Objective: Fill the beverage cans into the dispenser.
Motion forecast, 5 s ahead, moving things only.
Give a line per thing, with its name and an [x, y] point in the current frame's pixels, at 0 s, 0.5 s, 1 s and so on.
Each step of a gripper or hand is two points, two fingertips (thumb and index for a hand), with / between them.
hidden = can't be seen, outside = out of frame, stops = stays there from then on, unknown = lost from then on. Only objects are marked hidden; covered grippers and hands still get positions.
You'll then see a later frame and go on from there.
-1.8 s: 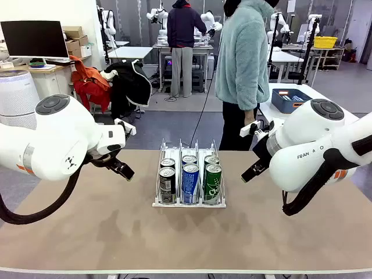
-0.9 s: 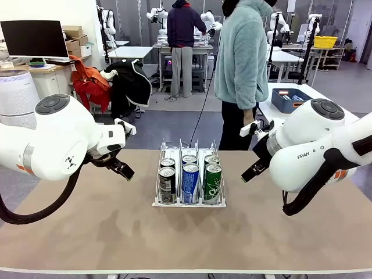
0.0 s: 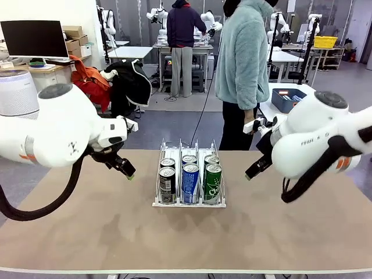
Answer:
robot's left gripper: [130, 178]/[112, 167] [118, 149]/[105, 140] [107, 115]/[100, 107] [101, 109]/[93, 101] [87, 103]/[86, 95] [62, 75]/[61, 65] [58, 64]/[49, 50] stops
robot's right gripper: [265, 167]/[248, 178] [270, 141]/[256, 150] [286, 111]/[277, 116] [289, 107]/[280, 112] [297, 98]/[287, 104] [321, 63]/[315, 68] [351, 32]/[343, 37] [354, 30]/[345, 36] [355, 30]/[348, 35] [371, 18]/[368, 20] outside

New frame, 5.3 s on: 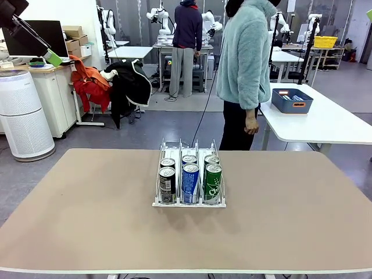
blue plastic basket: [292, 101] [292, 101] [292, 101] [292, 101] [292, 101] [292, 101] [292, 101] [292, 101] [286, 96] [281, 92] [275, 87]
hand on the left: [258, 130]/[253, 134] [257, 130]/[253, 134] [257, 130]/[252, 133] [257, 130]/[252, 133] [257, 130]/[252, 134] [267, 124]/[262, 128] [283, 113]/[279, 119] [300, 103]/[296, 110] [287, 96]/[284, 104] [274, 90]/[271, 98] [261, 83]/[258, 92]
robot's left gripper: [59, 63]/[49, 49] [63, 52]/[52, 40] [66, 53]/[56, 41] [65, 38]/[57, 28] [63, 27]/[55, 19] stops

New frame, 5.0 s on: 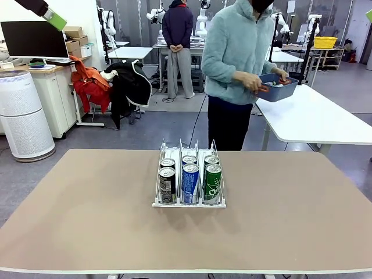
blue plastic basket: [275, 87] [246, 93] [216, 100] [191, 105] [184, 109] [185, 109] [188, 106] [191, 103] [192, 100] stops
black beverage can: [272, 87] [244, 92] [216, 97] [191, 103] [184, 105] [184, 106] hidden hidden hidden [188, 90] [173, 78]
hand on the left: [261, 83]/[258, 92] [226, 87]/[222, 95] [191, 91]/[186, 97] [160, 96]/[154, 100] [151, 100]/[146, 104] [151, 99]/[147, 104] [154, 95]/[150, 101] [162, 91]/[158, 97] [175, 87]/[171, 93] [189, 84]/[185, 90] [174, 75]/[174, 84]
hand on the right: [284, 80]/[288, 78] [262, 86]/[267, 87] [240, 92]/[246, 95] [221, 97]/[227, 102] [214, 101]/[222, 105] [216, 98]/[224, 105] [218, 93]/[226, 105] [218, 90]/[226, 105] [220, 87]/[227, 103] stops

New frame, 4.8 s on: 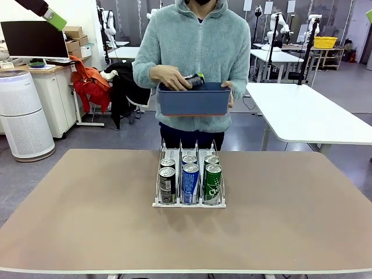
blue plastic basket: [194, 99] [192, 98] [190, 98] [190, 99] [190, 100] [192, 102] [194, 104] [195, 105] stops
black beverage can: [189, 82] [149, 72] [109, 63] [109, 68] [109, 73] [113, 72] stops
hand on the left: [187, 79]/[192, 87] [153, 70]/[147, 80] [120, 60]/[102, 73] [120, 65]/[103, 78] [122, 69]/[105, 83] [125, 69]/[108, 83] stops
robot's left gripper: [63, 27]/[55, 19] [63, 27]/[55, 19] [63, 27]/[55, 19] [63, 27]/[55, 19] [63, 27]/[55, 19] [63, 27]/[55, 19] [61, 26]/[52, 16] [70, 37]/[57, 20] [88, 54]/[76, 39] [88, 54]/[76, 39] [98, 54]/[83, 39]

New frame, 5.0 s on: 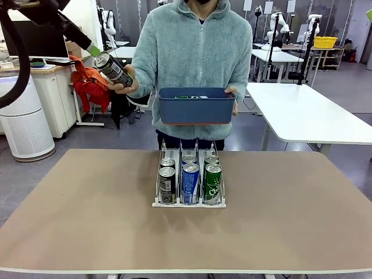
hand on the left: [126, 66]/[109, 81] [125, 66]/[108, 80] [125, 65]/[107, 79] [123, 67]/[106, 81] [122, 67]/[106, 82] [121, 66]/[105, 82] [121, 66]/[105, 82] [121, 66]/[105, 82] [122, 65]/[103, 83] [126, 61]/[94, 87] [138, 82]/[135, 116]
robot's left gripper: [98, 54]/[83, 39] [110, 63]/[94, 49] [117, 72]/[101, 59] [118, 73]/[107, 63] stops

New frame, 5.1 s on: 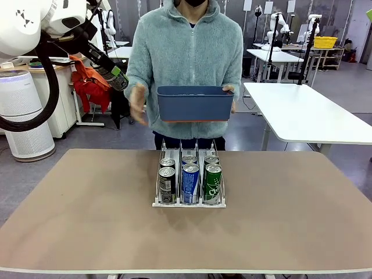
blue plastic basket: [195, 103] [197, 99] [197, 97] [197, 97] [199, 97] [201, 96] [201, 97] stops
black beverage can: [110, 74] [113, 78] [121, 96] [130, 127] [131, 132] [139, 142] [150, 160] [159, 175] [162, 183] [165, 189] [164, 189]
hand on the left: [141, 88]/[145, 123] [156, 84]/[157, 109] [163, 84]/[162, 104] [163, 84]/[162, 104] [165, 84]/[165, 103] [166, 83]/[166, 102] [167, 84]/[167, 103] stops
hand on the right: [223, 89]/[232, 106] [225, 83]/[234, 100] [225, 82]/[234, 97] [225, 82]/[234, 98] [226, 82]/[234, 97] [227, 81]/[235, 96] [228, 82]/[236, 97] [229, 83]/[237, 98] stops
robot's left gripper: [117, 73]/[108, 65] [117, 73]/[108, 65] [128, 92]/[118, 85] [140, 130]/[130, 121] [139, 130]/[130, 121] [149, 142]/[138, 133] [165, 164]/[153, 154] [167, 173]/[156, 163] [171, 180]/[160, 170] [174, 191]/[164, 181] [173, 191]/[162, 182]

